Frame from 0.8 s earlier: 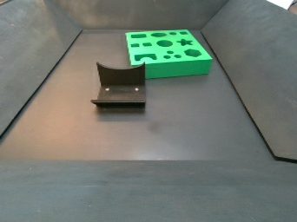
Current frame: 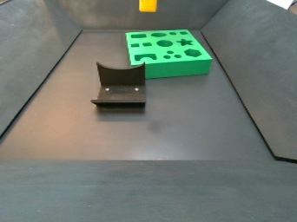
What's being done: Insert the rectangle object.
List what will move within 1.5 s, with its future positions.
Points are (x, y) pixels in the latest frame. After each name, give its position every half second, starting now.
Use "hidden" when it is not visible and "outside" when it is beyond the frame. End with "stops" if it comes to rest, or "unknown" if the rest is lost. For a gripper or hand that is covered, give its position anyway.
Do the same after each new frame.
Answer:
yellow rectangular block: (148, 5) (142, 9) (140, 13) (139, 16)

